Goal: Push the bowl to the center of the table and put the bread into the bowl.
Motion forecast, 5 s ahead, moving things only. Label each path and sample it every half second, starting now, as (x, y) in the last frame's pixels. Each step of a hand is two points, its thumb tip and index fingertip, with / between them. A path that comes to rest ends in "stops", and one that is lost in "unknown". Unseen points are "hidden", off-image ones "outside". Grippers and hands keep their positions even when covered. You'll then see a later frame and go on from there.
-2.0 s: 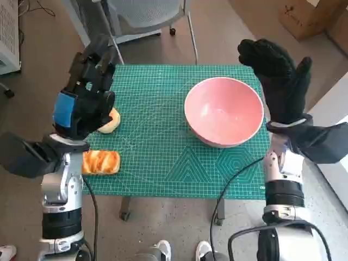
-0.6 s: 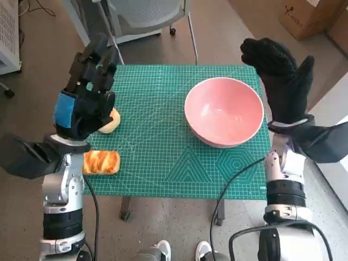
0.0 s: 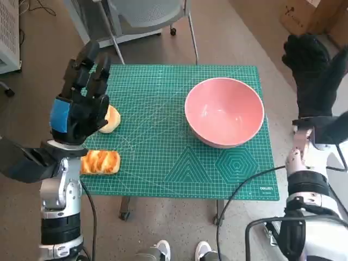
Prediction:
pink bowl: (224, 113) (224, 113) (221, 113) (211, 114) (195, 116) (183, 118) (174, 120) stops
left robot hand: (106, 97)/(107, 55) (106, 98)/(107, 55) (103, 103)/(103, 63) (100, 106)/(99, 65) (96, 109)/(94, 67) (91, 111)/(89, 69) (87, 116)/(84, 72) (85, 133)/(79, 81) (82, 149)/(74, 90) (82, 165)/(80, 105) (86, 178)/(103, 129)
right robot hand: (346, 48)/(304, 35) (318, 64)/(288, 60) (300, 80)/(274, 80) (282, 83)/(258, 84) (265, 81)/(241, 83) (251, 78)/(228, 81) (244, 73)/(220, 75) (262, 60)/(228, 56) (279, 47)/(237, 36) (289, 40)/(241, 25) (286, 41)/(240, 26)

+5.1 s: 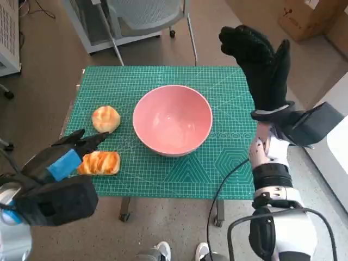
long ridged bread: (97, 162) (97, 162) (97, 162) (97, 162) (98, 160) (98, 158) (110, 131) (122, 103) (156, 105) (172, 111) (176, 121)
left robot hand: (87, 181)/(107, 134) (89, 178)/(107, 132) (94, 176)/(109, 136) (101, 176)/(114, 143) (102, 172)/(115, 146) (102, 170)/(116, 146) (112, 144)/(129, 116) (123, 118)/(143, 85) (156, 117)/(177, 91) (170, 119)/(190, 88) (171, 123)/(189, 79)
right robot hand: (286, 41)/(239, 27) (288, 42)/(242, 28) (292, 42)/(245, 28) (295, 42)/(247, 27) (295, 42)/(247, 27) (295, 41)/(247, 27) (296, 43)/(248, 28) (296, 44)/(249, 29) (303, 46)/(254, 30) (309, 49)/(260, 32) (314, 52)/(265, 34)

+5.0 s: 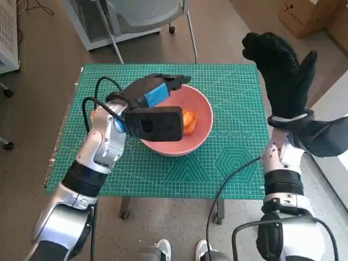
left robot hand: (171, 123)/(189, 79) (140, 115)/(154, 59) (97, 116)/(107, 55) (88, 126)/(101, 74) (96, 133)/(108, 88) (100, 138)/(113, 95) (100, 135)/(111, 96) (104, 134)/(114, 100) (106, 135)/(114, 103) (107, 133)/(116, 105) (106, 127)/(116, 103)
right robot hand: (314, 52)/(265, 34) (310, 55)/(262, 38) (307, 56)/(260, 39) (305, 54)/(258, 38) (303, 53)/(256, 38) (303, 53)/(256, 38) (312, 52)/(264, 35) (314, 53)/(266, 37) (319, 54)/(271, 37) stops

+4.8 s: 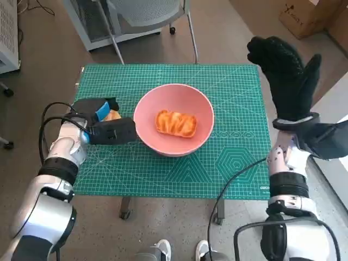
round bread bun: (109, 121) (107, 107) (103, 90) (110, 76) (142, 78) (166, 86) (175, 95) (182, 106) (192, 115) stops
left robot hand: (108, 132)/(117, 108) (104, 120)/(114, 95) (98, 103)/(110, 77) (105, 91)/(117, 57) (134, 94)/(150, 58) (157, 100)/(177, 69) (166, 108)/(186, 80) (169, 114)/(187, 77) (167, 116)/(179, 68) (149, 102)/(144, 45) (112, 83)/(96, 37)
right robot hand: (318, 55)/(270, 38) (317, 55)/(269, 38) (314, 56)/(266, 39) (311, 55)/(262, 39) (311, 54)/(263, 38) (313, 56)/(264, 39) (316, 59)/(267, 41) (318, 61)/(270, 42) (317, 60)/(269, 41) (314, 57)/(265, 39) (313, 44)/(263, 27)

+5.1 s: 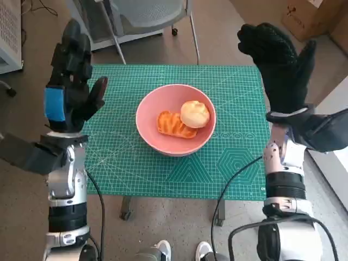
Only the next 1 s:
left robot hand: (104, 79)/(86, 36) (96, 82)/(84, 36) (97, 82)/(86, 33)
right robot hand: (313, 41)/(263, 24) (310, 36)/(262, 19) (310, 33)/(262, 16)

